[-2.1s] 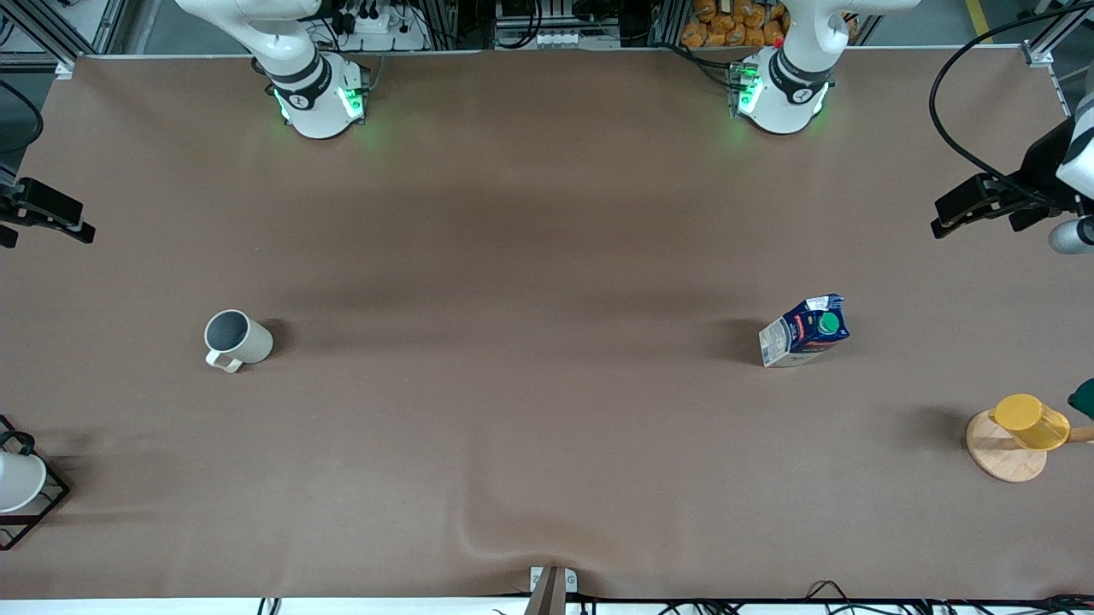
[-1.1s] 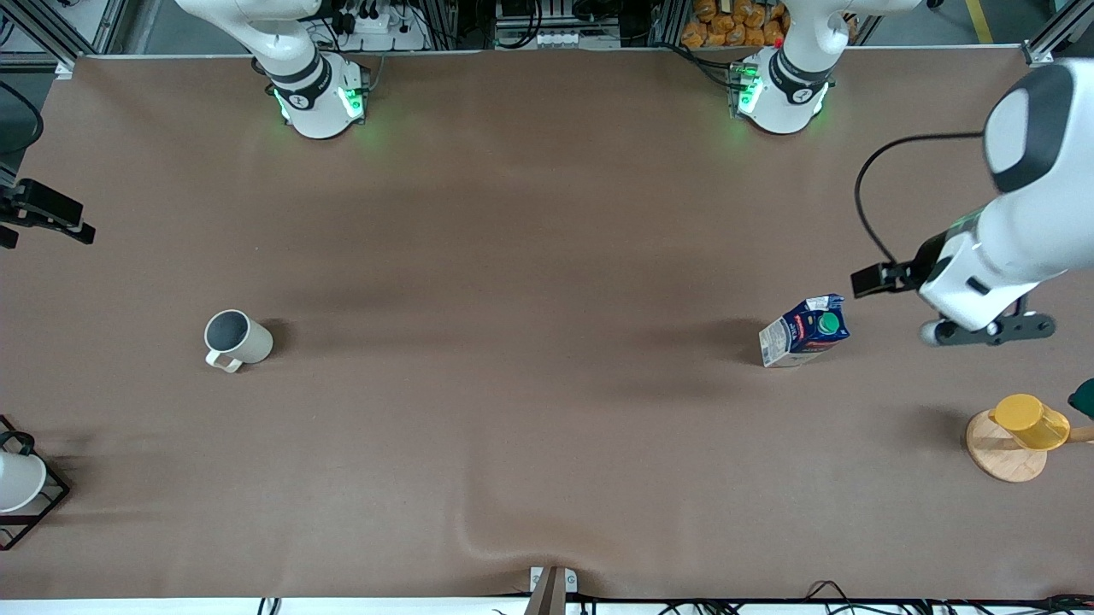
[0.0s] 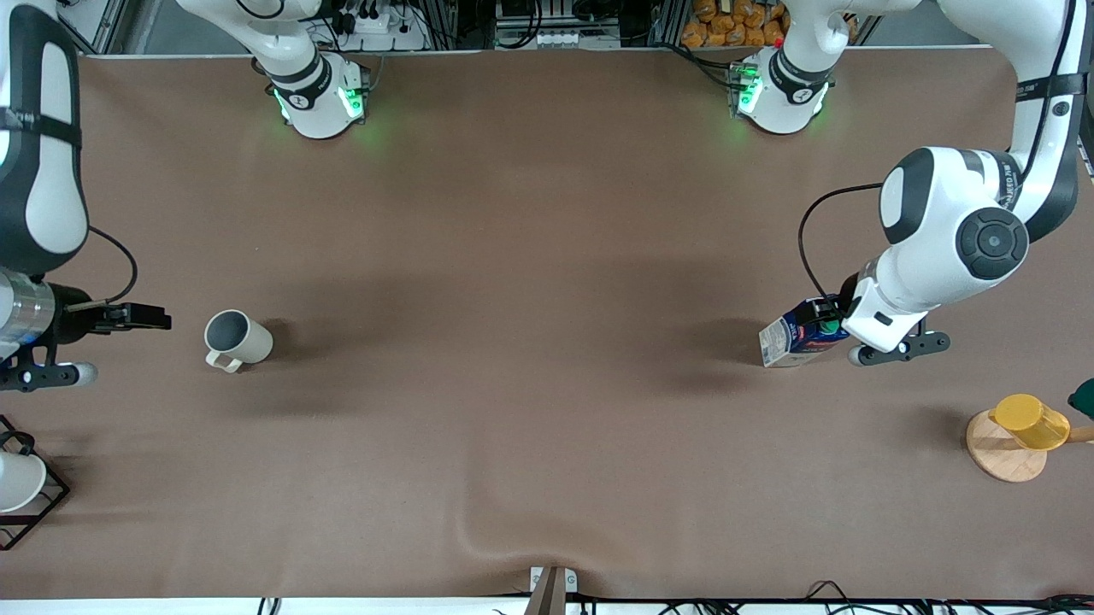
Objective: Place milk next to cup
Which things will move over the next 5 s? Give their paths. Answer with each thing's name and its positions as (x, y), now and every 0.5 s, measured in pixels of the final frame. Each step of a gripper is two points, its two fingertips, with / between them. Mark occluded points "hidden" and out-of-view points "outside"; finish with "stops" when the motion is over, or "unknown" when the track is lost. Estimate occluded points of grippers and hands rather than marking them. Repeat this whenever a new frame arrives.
grey mug: (238, 340) (238, 340) (238, 340) (238, 340) (243, 338) (283, 331) (372, 327) (479, 328) (538, 331) stops
blue and white milk carton: (803, 331) (803, 331) (803, 331) (803, 331) (803, 331) (807, 333) (805, 326) (796, 311) (771, 296) (719, 278) (657, 261)
robot's left gripper: (803, 321)/(854, 311) (800, 320)/(850, 309) (801, 323)/(848, 313) (805, 323)/(843, 315) (809, 323)/(841, 316) (813, 326)/(843, 320) (828, 316)/(860, 309) (815, 296)/(849, 290) (781, 284)/(815, 279) (723, 260)/(758, 255) (651, 231)/(684, 228)
robot's right gripper: (111, 327)/(167, 322) (125, 348)/(176, 341) (157, 345)/(202, 337) (183, 339)/(217, 333) (212, 335)/(220, 334) (231, 326)/(233, 326) (350, 308)/(352, 309) (481, 310)/(482, 311) (532, 311)/(533, 312) (520, 312)/(537, 323) (456, 301)/(497, 331)

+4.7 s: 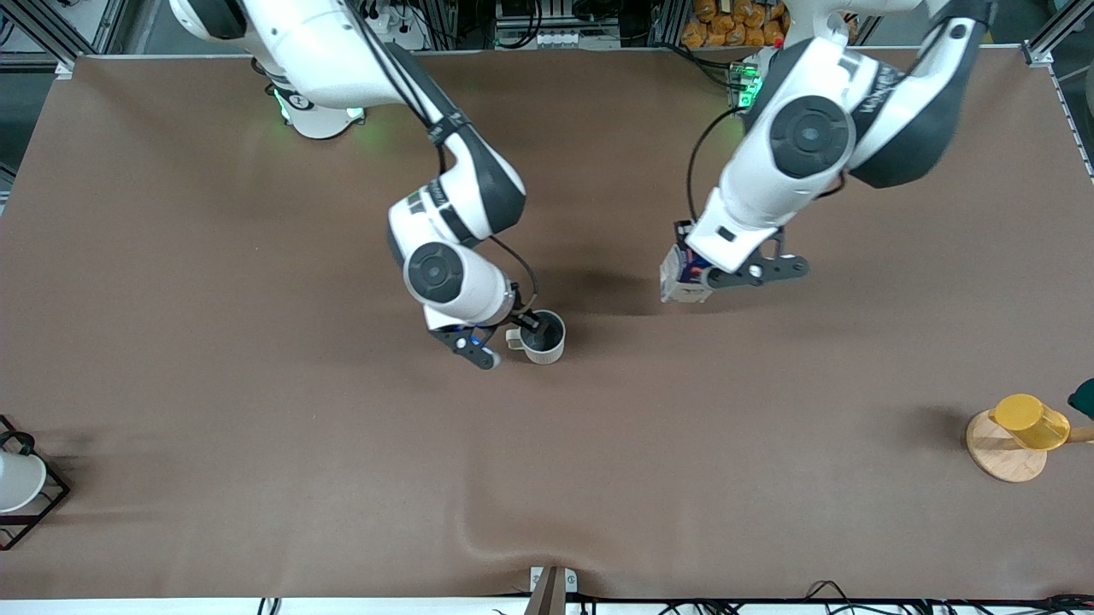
blue and white milk carton: (691, 268) (627, 255) (577, 263) (551, 269) stops
robot's left gripper: (693, 248)/(727, 243) (619, 230)/(651, 229) (566, 241)/(597, 242) (541, 249)/(572, 251) (545, 255)/(576, 257) (546, 261)/(578, 263) (545, 263)/(577, 265) (538, 264)/(578, 266) (523, 248)/(578, 251) (640, 259)/(705, 249) (793, 268)/(864, 256)
robot's right gripper: (505, 303)/(536, 322) (389, 307)/(436, 333) (231, 326)/(284, 343) (151, 330)/(209, 343) (99, 315)/(158, 331) (67, 282)/(132, 292) (72, 266)/(135, 275) (75, 262)/(138, 269) (66, 262)/(130, 268) (54, 263)/(119, 269) (51, 262)/(117, 269)

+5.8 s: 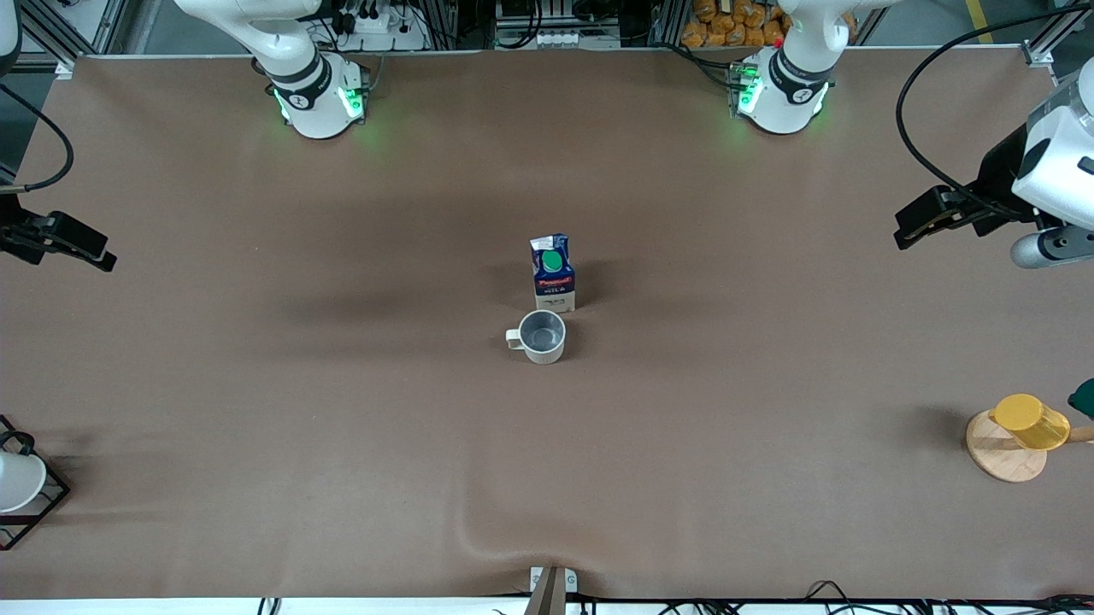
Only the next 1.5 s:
robot's left gripper: (901, 243)/(972, 230) (913, 246)/(983, 231) (907, 245)/(978, 231) (929, 245)/(1000, 229)

